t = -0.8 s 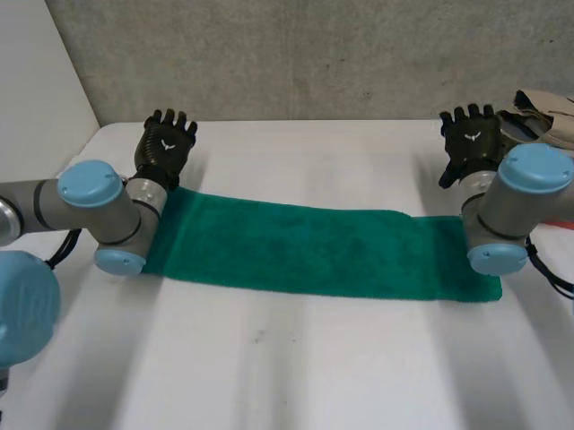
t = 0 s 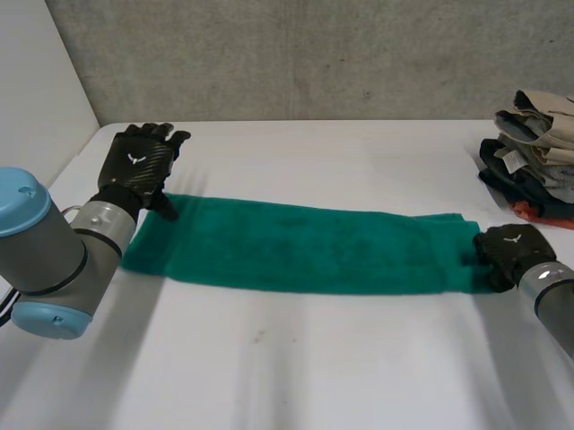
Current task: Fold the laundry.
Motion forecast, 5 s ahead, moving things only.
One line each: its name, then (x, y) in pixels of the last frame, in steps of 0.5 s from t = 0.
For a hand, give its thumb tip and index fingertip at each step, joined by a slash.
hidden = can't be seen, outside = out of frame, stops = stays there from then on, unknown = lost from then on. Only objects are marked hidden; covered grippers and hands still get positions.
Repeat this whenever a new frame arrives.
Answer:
green towel: (310, 247) (304, 252) (297, 256) (289, 258) (280, 259) (282, 260) (265, 260) (267, 261) (267, 261) (269, 238) (390, 71)
left robot hand: (173, 216)/(187, 134) (175, 216)/(191, 130) (178, 216)/(194, 125) (179, 216)/(194, 123) (181, 217)/(191, 122) (300, 251)/(317, 168) (231, 296)/(232, 221) (236, 209)/(257, 117) (261, 232)/(313, 139) (266, 226)/(320, 135) (245, 185)/(289, 79)
right robot hand: (493, 284)/(477, 240) (422, 280)/(396, 224) (350, 277)/(314, 207) (301, 289)/(255, 222) (267, 312)/(212, 257) (367, 230)/(361, 148) (301, 284)/(282, 214) (324, 263)/(291, 185) (286, 310)/(253, 232) (275, 267)/(259, 204) (410, 78)/(394, 40)

